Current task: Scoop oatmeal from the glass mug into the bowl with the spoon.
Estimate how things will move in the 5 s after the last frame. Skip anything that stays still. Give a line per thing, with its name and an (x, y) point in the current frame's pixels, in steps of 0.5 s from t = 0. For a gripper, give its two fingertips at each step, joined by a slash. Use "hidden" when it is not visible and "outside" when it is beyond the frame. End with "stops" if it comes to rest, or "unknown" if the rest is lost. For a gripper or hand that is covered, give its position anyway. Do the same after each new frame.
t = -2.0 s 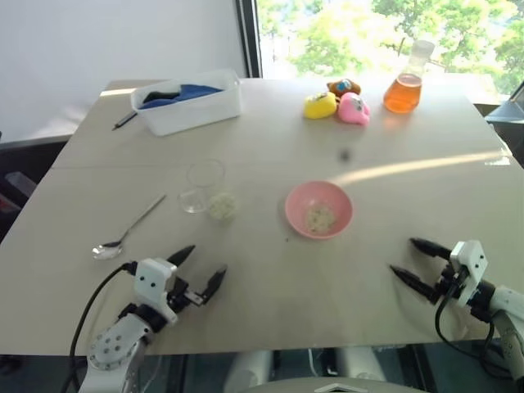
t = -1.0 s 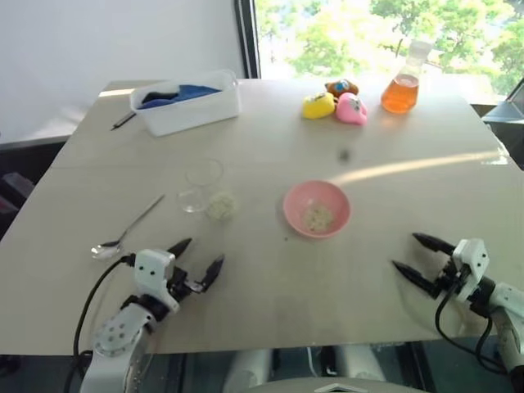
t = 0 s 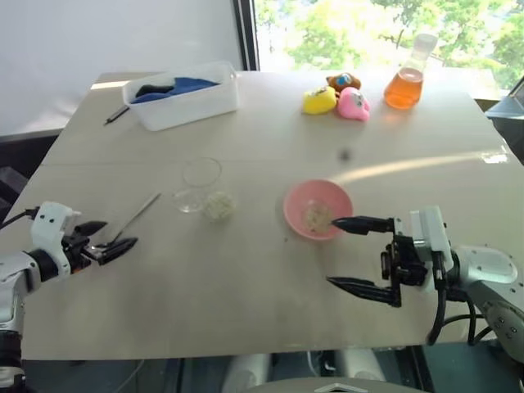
metal spoon: (122, 231) (121, 231) (120, 240) (147, 249) (202, 251) (254, 233) (261, 233) (261, 230) (261, 224) (264, 220) (268, 214)
left gripper: (107, 223)/(138, 238) (121, 227)/(128, 233) (121, 241)/(124, 243) (147, 252)/(151, 254) (201, 252)/(206, 255) (251, 233)/(255, 237) (259, 233)/(262, 237) (251, 229)/(259, 239) (232, 220)/(253, 244) (151, 201)/(188, 210) (151, 188)/(185, 196)
right gripper: (326, 278)/(331, 222) (322, 271)/(327, 216) (320, 270)/(324, 215) (315, 260)/(319, 212) (305, 238)/(318, 203) (259, 230)/(279, 211) (251, 213)/(272, 200) (262, 202)/(269, 197) (268, 194)/(273, 192) (272, 188)/(277, 186) (278, 179)/(282, 177)

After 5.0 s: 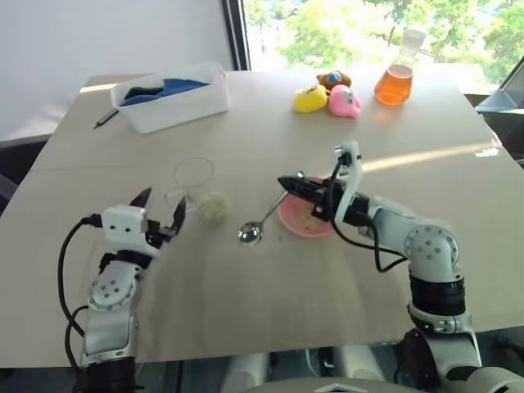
metal spoon: (268, 214) (273, 184) (278, 122) (260, 150) (245, 174) (257, 165) (270, 148) (284, 139) (300, 131) (324, 129) (345, 156)
glass mug: (198, 190) (204, 190) (217, 192) (229, 184) (237, 180) (240, 183) (243, 181) (251, 180) (255, 181) stops
left gripper: (151, 188)/(185, 196) (171, 180)/(185, 188) (193, 172)/(197, 179) (209, 162)/(214, 168) (219, 155)/(224, 160) (222, 154)/(226, 158) (225, 153)/(230, 157) (231, 154)/(236, 158) (235, 154)/(240, 159) stops
right gripper: (278, 179)/(282, 177) (282, 147)/(287, 145) (289, 80)/(294, 78) (256, 121)/(260, 117) (230, 156)/(234, 150) (255, 137)/(259, 133) (278, 114)/(283, 112) (300, 106)/(305, 103) (322, 97)/(327, 95) (353, 93)/(358, 90) (368, 126)/(373, 124)

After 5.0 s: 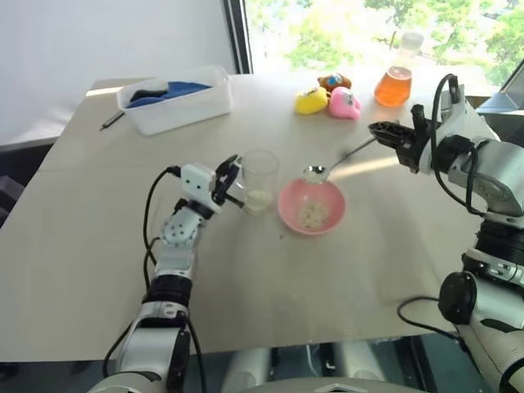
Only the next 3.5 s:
metal spoon: (345, 156) (342, 168) (334, 162) (308, 143) (277, 147) (267, 173) (272, 182) (276, 184)
glass mug: (256, 182) (256, 183) (255, 183) (255, 183) (255, 185) (255, 188) (262, 190) (266, 191)
left gripper: (237, 155)/(242, 159) (236, 156)/(241, 160) (235, 157)/(240, 161) (235, 157)/(240, 162) (235, 159)/(239, 164) (234, 164)/(238, 169) (232, 171)/(249, 188) (210, 177)/(236, 194)
right gripper: (368, 126)/(373, 124) (345, 133)/(350, 131) (331, 132)/(336, 129) (314, 103)/(318, 101) (282, 95)/(292, 91) (265, 102)/(289, 97) (278, 89)/(306, 86) (303, 111)/(329, 102)

